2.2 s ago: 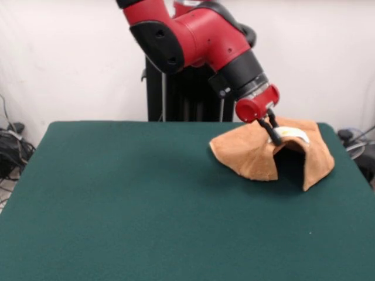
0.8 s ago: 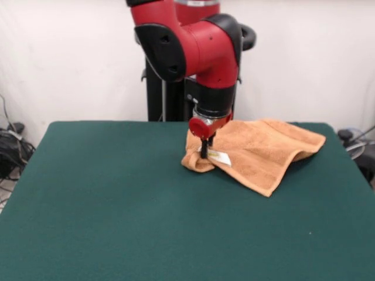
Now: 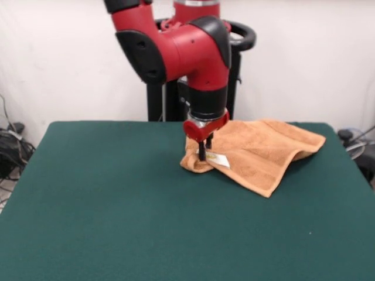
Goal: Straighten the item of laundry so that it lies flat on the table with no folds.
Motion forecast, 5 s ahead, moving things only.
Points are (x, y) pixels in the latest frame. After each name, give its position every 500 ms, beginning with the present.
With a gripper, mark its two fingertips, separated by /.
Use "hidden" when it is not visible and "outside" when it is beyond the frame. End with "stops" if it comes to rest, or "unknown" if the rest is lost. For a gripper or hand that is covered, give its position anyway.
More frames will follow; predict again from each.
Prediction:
orange towel: (252, 150) (253, 151) (254, 152) (255, 153) (256, 154) (257, 156) stops
gripper: (207, 155)/(207, 155) (209, 157)/(209, 157) (215, 159)/(215, 159) (217, 159)/(217, 159) (229, 154)/(219, 163) (238, 157)/(228, 166) (272, 158)/(262, 167) (291, 154)/(283, 163) (280, 154)/(273, 162) (257, 154)/(247, 160) (227, 153)/(214, 159)

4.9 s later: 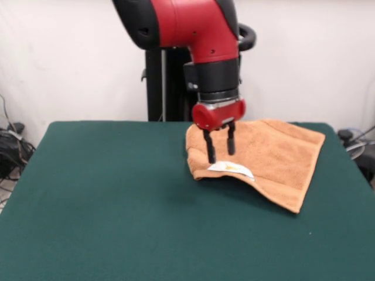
gripper: (231, 153)/(218, 159) (227, 155)/(214, 162) (237, 159)/(225, 166) (239, 160)/(227, 166) (238, 163)/(226, 170) (244, 168)/(233, 175) (251, 169)/(241, 177) (250, 170)/(243, 176) (247, 173)/(247, 173) (248, 172)/(248, 172) (257, 172)/(257, 172)

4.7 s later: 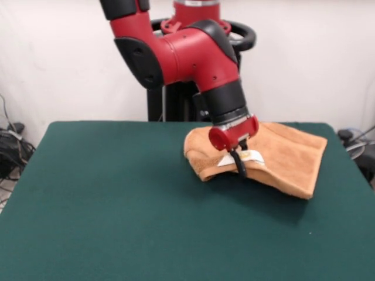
orange towel: (259, 156) (261, 164) (265, 167) (266, 173) (266, 175) (265, 176) (260, 173) (254, 172) (253, 174) (255, 175) (260, 175)
gripper: (250, 172)/(250, 172) (264, 171)/(264, 171) (274, 170)/(274, 170) (276, 172)/(276, 172) (279, 169)/(272, 175) (278, 168)/(269, 175) (260, 168)/(250, 175) (231, 169)/(219, 175) (231, 172)/(218, 178) (235, 173)/(222, 180) (263, 171)/(250, 177)

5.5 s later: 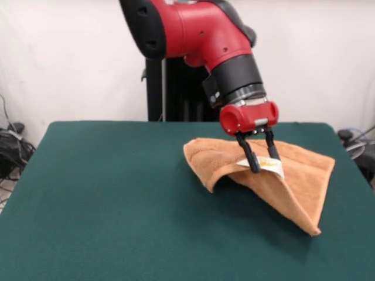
orange towel: (267, 173) (262, 173) (259, 172) (254, 172) (251, 175) (250, 181) (246, 201) (244, 208) stops
gripper: (277, 164)/(263, 168) (264, 161)/(250, 163) (255, 160)/(241, 163) (233, 157)/(217, 160) (220, 154)/(204, 156) (233, 152)/(216, 154) (231, 143)/(212, 145) (231, 139)/(213, 141) (237, 146)/(221, 150) (240, 150)/(227, 156) (233, 150)/(221, 157)

